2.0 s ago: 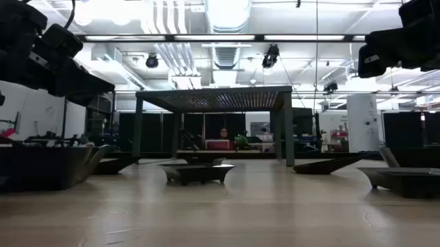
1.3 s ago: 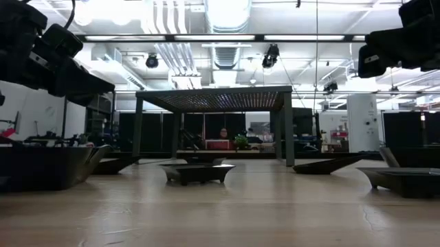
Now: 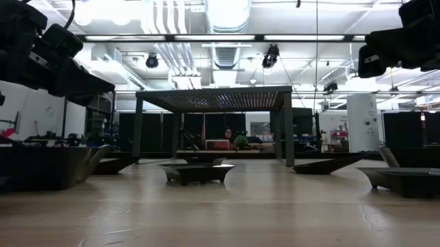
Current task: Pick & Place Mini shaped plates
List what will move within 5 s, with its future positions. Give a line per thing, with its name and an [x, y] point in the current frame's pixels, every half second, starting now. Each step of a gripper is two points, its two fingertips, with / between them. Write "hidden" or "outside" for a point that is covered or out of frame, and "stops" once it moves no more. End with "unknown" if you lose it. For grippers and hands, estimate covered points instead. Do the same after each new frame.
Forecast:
black rectangular mini dish: [417, 160] [417, 160] [417, 160] [417, 160] [417, 160] [417, 160] [417, 160] [415, 160] [416, 159] [384, 122] [353, 84]
robot's right gripper: [370, 38]/[368, 39] [370, 30]/[368, 31] [368, 4]/[365, 6] [396, 4]/[393, 7] [414, 46]/[411, 49] [421, 92]/[418, 95] [434, 137]/[425, 139] [434, 157]/[428, 155] [423, 152]/[423, 152] [395, 124]/[395, 124] [351, 66]/[351, 66]

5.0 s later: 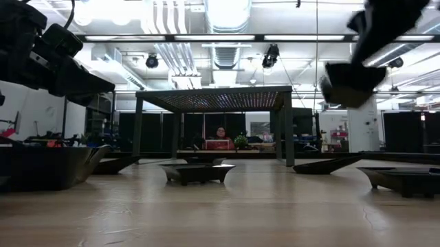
black rectangular mini dish: [353, 84] [308, 74] [278, 69] [273, 74] [267, 80] [267, 85] [267, 88] stops
robot's right gripper: [351, 66]/[351, 66] [295, 33]/[295, 33] [267, 72]/[267, 72] [264, 79]/[264, 79] [262, 78]/[262, 78] [263, 82]/[263, 82] [266, 84]/[266, 84] [262, 76]/[260, 74] [314, 57]/[311, 60] outside/[434, 34] outside

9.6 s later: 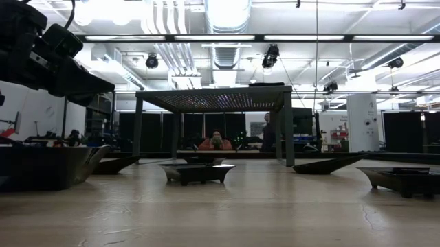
black square mini dish: hidden hidden hidden hidden hidden [312, 25] [275, 41] [265, 62] [262, 76] [263, 81] [265, 82]
robot's right gripper: outside outside outside outside [426, 20]/[426, 20] [318, 5]/[318, 5] [281, 40]/[281, 40] [265, 53]/[265, 53] [263, 75]/[263, 75] [266, 76]/[266, 76] [267, 77]/[267, 77]

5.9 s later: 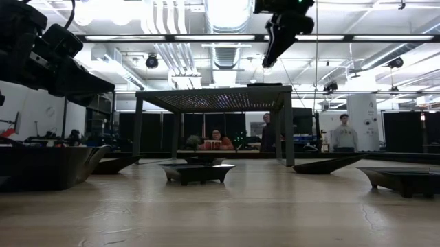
robot's right gripper: [268, 64]/[267, 64] [275, 46]/[273, 47] [288, 2]/[284, 4] outside outside outside outside outside outside outside [332, 36]/[332, 36]

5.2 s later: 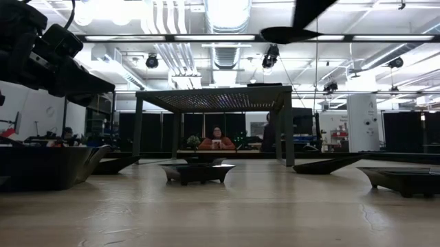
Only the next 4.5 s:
black teardrop mini dish: [289, 35] [279, 52] [270, 68] [262, 82] [263, 85] stops
robot's right gripper: [296, 34]/[296, 34] [260, 54]/[260, 54] [258, 74]/[258, 74] [262, 82]/[261, 82] [262, 85]/[261, 85] [262, 88]/[261, 88] [271, 77]/[269, 78] [316, 38]/[311, 41] [347, 88]/[335, 90] [342, 136]/[327, 132]

